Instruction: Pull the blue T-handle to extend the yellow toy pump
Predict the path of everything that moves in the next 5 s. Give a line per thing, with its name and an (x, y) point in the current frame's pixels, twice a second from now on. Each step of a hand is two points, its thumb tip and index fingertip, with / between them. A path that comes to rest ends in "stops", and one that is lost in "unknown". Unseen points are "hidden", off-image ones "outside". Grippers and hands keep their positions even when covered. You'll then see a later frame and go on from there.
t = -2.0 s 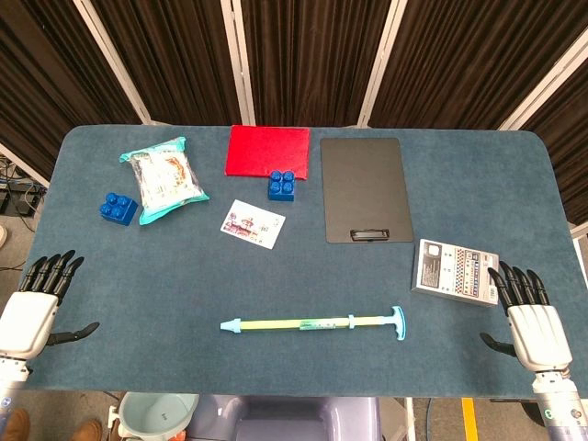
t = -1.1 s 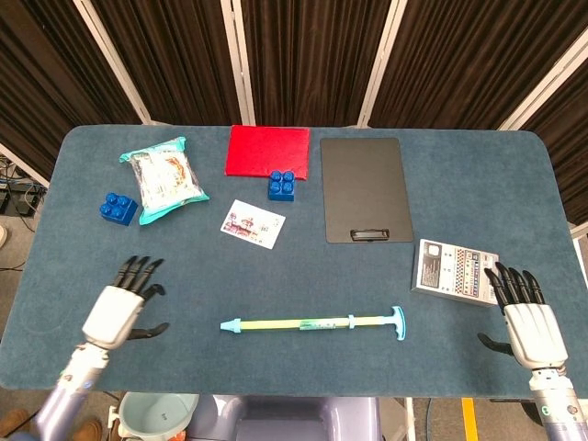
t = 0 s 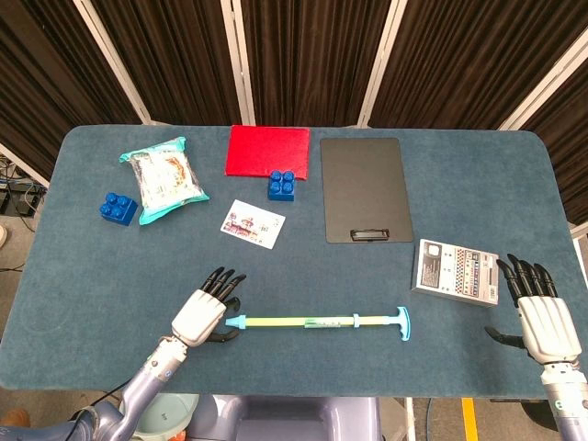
yellow toy pump with blue T-handle: (318, 322) (319, 322) (319, 322) (318, 312) (319, 311) (322, 316) (331, 318) (344, 332) (347, 335) (357, 336) (364, 335)
left robot hand: (239, 333)/(236, 310) (250, 329)/(246, 311) (262, 328)/(258, 312) (265, 332)/(260, 315) (264, 333)/(258, 317) (265, 335)/(259, 320) (268, 336)/(263, 321) (273, 347)/(269, 330) (277, 348)/(274, 331) (288, 345)/(285, 329) (294, 345)/(291, 328)
right robot hand: (485, 327)/(497, 260) (487, 323)/(499, 256) (489, 319)/(502, 253) (491, 320)/(503, 256) (472, 330)/(475, 283) (456, 329)/(453, 286) (439, 340)/(435, 295) (434, 347)/(427, 300) (438, 345)/(433, 297) (427, 350)/(421, 302) (424, 346)/(418, 312)

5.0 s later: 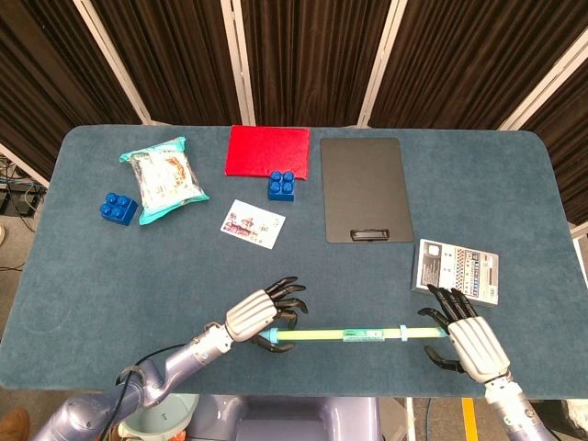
yellow toy pump with blue T-handle: (364, 335) (368, 345) (367, 349) (365, 345) (361, 339) (356, 331) (345, 320) (340, 312) (332, 311) (323, 311) (315, 312)
left robot hand: (294, 345)/(291, 328) (298, 352)/(295, 334) (294, 354)/(292, 336) (284, 352)/(282, 334) (270, 347)/(267, 330) (246, 341)/(242, 324) (219, 328)/(213, 312) (204, 322)/(198, 308) (190, 323)/(184, 307) (184, 318)/(176, 303) (181, 313)/(180, 293)
right robot hand: (424, 346)/(418, 312) (428, 352)/(426, 336) (429, 344)/(439, 344) (438, 337)/(450, 338) (451, 329)/(464, 331) (466, 320)/(480, 322) (476, 310)/(491, 313) (481, 301)/(497, 306) (482, 299)/(498, 302) (479, 311)/(490, 296) (459, 331)/(462, 273)

